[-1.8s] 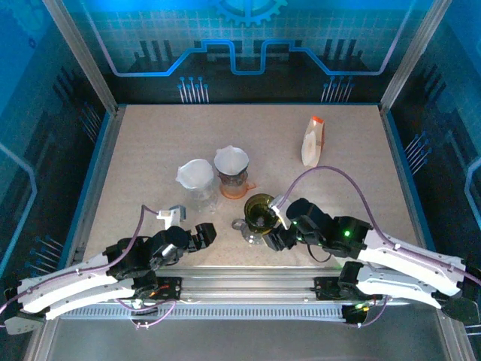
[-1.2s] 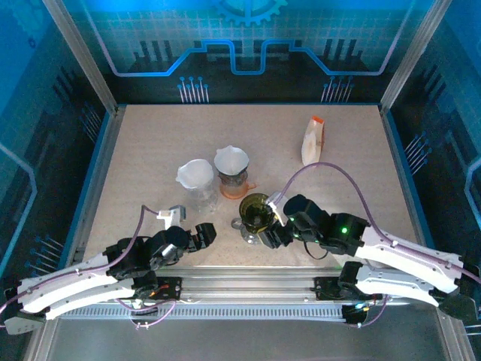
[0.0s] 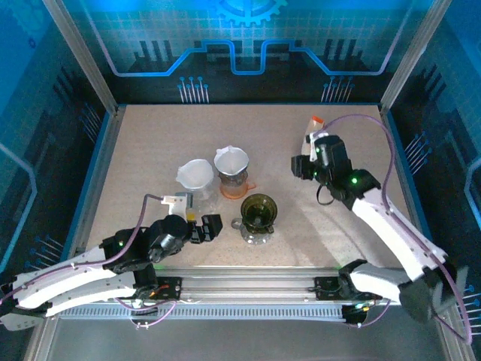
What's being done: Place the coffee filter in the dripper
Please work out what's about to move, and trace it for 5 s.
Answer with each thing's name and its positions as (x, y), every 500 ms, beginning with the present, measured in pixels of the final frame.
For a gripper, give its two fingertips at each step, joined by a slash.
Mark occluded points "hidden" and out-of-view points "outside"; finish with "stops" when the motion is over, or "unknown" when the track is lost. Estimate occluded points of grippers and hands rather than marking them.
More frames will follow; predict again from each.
white paper coffee filter: hidden hidden hidden hidden hidden hidden (283, 183) (272, 198) (262, 209) (260, 207) (256, 208)
robot's left gripper: (195, 216)/(220, 217) (196, 219)/(221, 221) (194, 219)/(218, 220) (193, 219)/(217, 221) (193, 220)/(217, 221) (192, 220)/(216, 221) (191, 220)/(215, 221) (192, 219)/(216, 221) (195, 219)/(218, 221) (218, 215)/(235, 214) (228, 210)/(243, 209)
robot's right gripper: (296, 161)/(311, 159) (308, 141)/(315, 141) (309, 141)/(316, 141) (311, 142)/(317, 141) (316, 143)/(316, 143) (314, 148)/(314, 148) (291, 179)/(292, 179) (277, 198)/(277, 198) (268, 196)/(268, 196) (265, 196)/(266, 195) (260, 198)/(273, 187)

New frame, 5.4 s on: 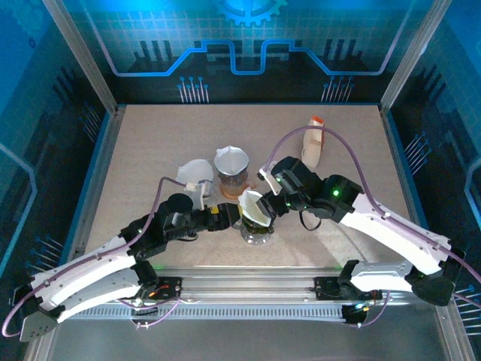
robot's right gripper: (262, 202)/(274, 192) (264, 200)/(272, 194) (270, 198)/(270, 198) (269, 201)/(269, 201) (268, 201)/(269, 201) (266, 204)/(271, 198) (263, 204)/(279, 192) (259, 212)/(274, 200) stops

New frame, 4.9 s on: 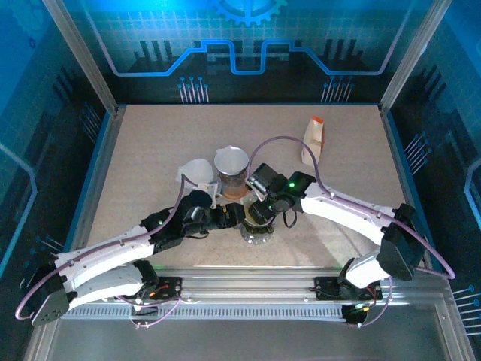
robot's right gripper: (257, 214)/(271, 203) (263, 205)/(279, 194) (265, 208)/(281, 196) (262, 210)/(278, 198) (260, 212)/(275, 200) (258, 214)/(273, 203) (257, 214)/(272, 203) (260, 211)/(275, 199) (271, 205)/(288, 194) (266, 204)/(283, 192) (259, 199)/(275, 187)

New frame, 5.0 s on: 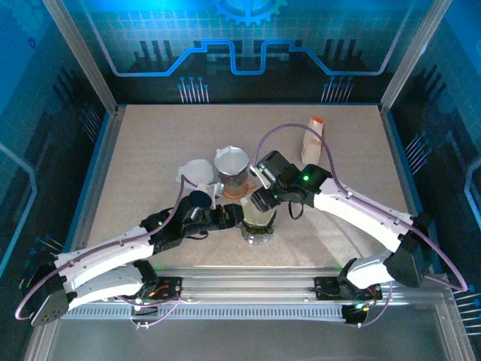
robot's left gripper: (232, 213)/(243, 212) (232, 213)/(243, 212) (232, 213)/(243, 212) (232, 213)/(243, 212) (232, 213)/(244, 212) (232, 214)/(244, 212) (232, 214)/(244, 212) (229, 213)/(245, 211) (227, 211)/(243, 209) (218, 205)/(235, 203) (176, 184)/(193, 179)
robot's right gripper: (259, 199)/(275, 187) (266, 204)/(282, 192) (268, 207)/(285, 194) (256, 201)/(272, 187) (256, 198)/(273, 185) (264, 209)/(281, 197) (263, 205)/(280, 194) (261, 209)/(278, 197) (259, 209)/(275, 197) (259, 200)/(277, 188) (269, 197)/(288, 185)

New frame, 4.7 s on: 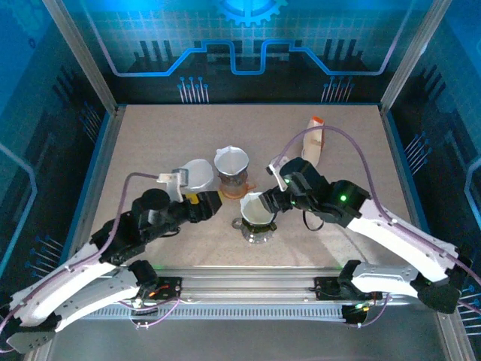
clear cup with lined clear dripper: (198, 185) (198, 185) (198, 185) (198, 185) (198, 185) (202, 187) (207, 190) (212, 194) stops
robot's left gripper: (204, 195)/(222, 194) (158, 179)/(171, 170) (164, 182)/(166, 178) (178, 183)/(178, 182) (190, 181)/(190, 180) (193, 182)/(193, 182) (203, 188)/(203, 188) (209, 192)/(209, 192) (202, 199)/(202, 199) (175, 176)/(177, 172) (145, 173)/(165, 159)
robot's right gripper: (265, 195)/(283, 182) (271, 197)/(290, 185) (277, 198)/(296, 186) (279, 198)/(298, 185) (280, 198)/(299, 186) (280, 199)/(299, 186) (280, 199)/(299, 186) (279, 199)/(299, 187) (279, 198)/(299, 186) (283, 196)/(304, 184) (291, 192)/(321, 180)

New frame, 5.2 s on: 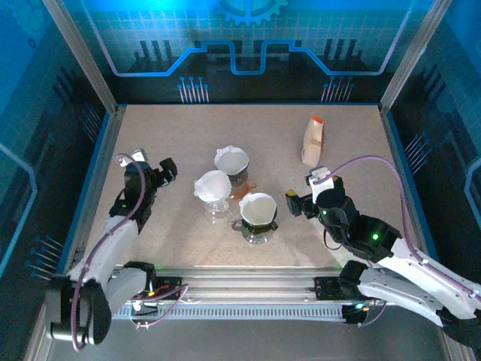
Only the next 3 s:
robot's left gripper: (143, 173)/(167, 162) (145, 177)/(171, 171) (149, 172)/(175, 169) stops
robot's right gripper: (293, 190)/(323, 179) (300, 183)/(331, 176) (309, 176)/(338, 174) (318, 171)/(346, 170) (316, 168)/(342, 167) stops

